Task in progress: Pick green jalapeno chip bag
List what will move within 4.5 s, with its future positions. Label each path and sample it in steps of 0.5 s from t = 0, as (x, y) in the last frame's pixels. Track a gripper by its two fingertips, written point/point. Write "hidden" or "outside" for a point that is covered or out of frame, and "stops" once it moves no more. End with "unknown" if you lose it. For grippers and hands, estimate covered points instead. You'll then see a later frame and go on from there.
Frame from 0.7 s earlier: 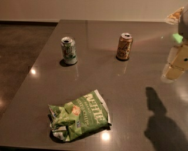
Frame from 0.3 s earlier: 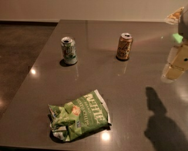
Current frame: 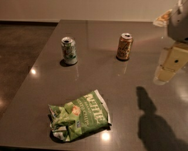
green Kettle chip bag: (80, 116) (80, 116) (80, 116) (80, 116) (80, 116) (80, 117) (80, 118) (81, 113) (87, 100) (100, 75)
robot gripper with beige fingers: (154, 23)/(157, 83) (130, 35)/(141, 93) (114, 50)/(130, 105) (105, 62)/(123, 116) (100, 70)/(118, 124) (93, 79)/(112, 129) (86, 93)/(104, 130) (90, 94)/(103, 120) (99, 85)/(104, 102) (114, 65)/(118, 82)

